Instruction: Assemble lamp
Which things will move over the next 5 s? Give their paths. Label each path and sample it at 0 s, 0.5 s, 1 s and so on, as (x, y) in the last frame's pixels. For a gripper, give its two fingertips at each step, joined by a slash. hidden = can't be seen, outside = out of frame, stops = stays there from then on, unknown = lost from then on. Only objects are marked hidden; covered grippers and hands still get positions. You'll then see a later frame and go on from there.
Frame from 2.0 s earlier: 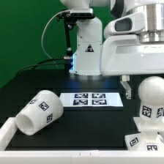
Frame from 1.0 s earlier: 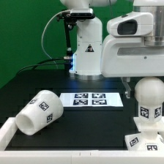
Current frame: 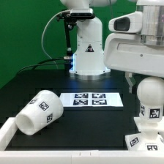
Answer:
gripper: (138, 94)/outside (146, 95)/(159, 102) (138, 95)/(162, 102) (135, 97)/outside (137, 94)/outside (140, 93)/outside (143, 91)/outside (146, 91)/(161, 97) (137, 92)/outside (134, 94)/outside (133, 101)/outside

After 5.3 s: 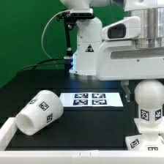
white lamp bulb: (150, 102) (149, 102) (151, 101) (152, 102) (152, 102) (152, 102) (152, 102) (152, 102) (153, 102) (154, 103) (152, 103)
gripper: (135, 101)/outside (135, 98)/(163, 102) (146, 95)/(160, 104) (142, 95)/outside (140, 96)/outside (135, 100)/outside (138, 99)/outside (138, 97)/outside (146, 95)/(162, 103) (151, 94)/(159, 103) (143, 93)/(162, 103)

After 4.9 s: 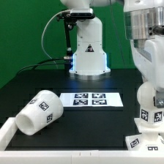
gripper: (148, 94)/(159, 104) (137, 94)/outside (134, 97)/outside (136, 102)/outside (138, 102)/outside (134, 100)/(163, 102) (139, 97)/(161, 104) (147, 96)/(153, 106) (153, 95)/(153, 105) (145, 95)/outside (136, 97)/outside

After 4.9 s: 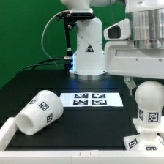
gripper: (138, 97)/outside (133, 98)/outside (135, 101)/outside (137, 100)/outside (135, 98)/(163, 102) (133, 91)/outside (121, 73)/(156, 75) (106, 70)/(143, 68) (104, 70)/(140, 68) (74, 68)/(107, 61) (51, 73)/(81, 59)

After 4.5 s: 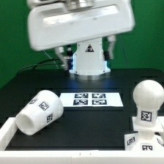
white lamp shade: (40, 112) (40, 112) (40, 112) (40, 112) (40, 112) (40, 112) (40, 112) (40, 112) (40, 112) (40, 112) (45, 111)
gripper: (74, 68)/(107, 61) (51, 73)/(81, 59) (31, 81)/(59, 62) (29, 83)/(57, 64) (28, 98)/(52, 77) (25, 101)/(48, 81) (12, 107)/(36, 85) (14, 109)/(37, 87) (21, 115)/(43, 94) (24, 120)/(46, 98) (31, 118)/(52, 98)

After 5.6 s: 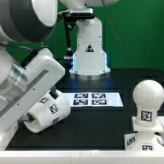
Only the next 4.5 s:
white lamp shade: (47, 111) (59, 108) (60, 108) (61, 107) stops
gripper: (34, 117)/(52, 100) (40, 111)/(45, 106) (43, 108)/(43, 108) (44, 112)/(54, 102) (40, 116)/(60, 94) (40, 113)/(56, 89) (42, 112)/(56, 87) (42, 110)/(55, 84) (42, 114)/(55, 89) (49, 118)/(61, 92)

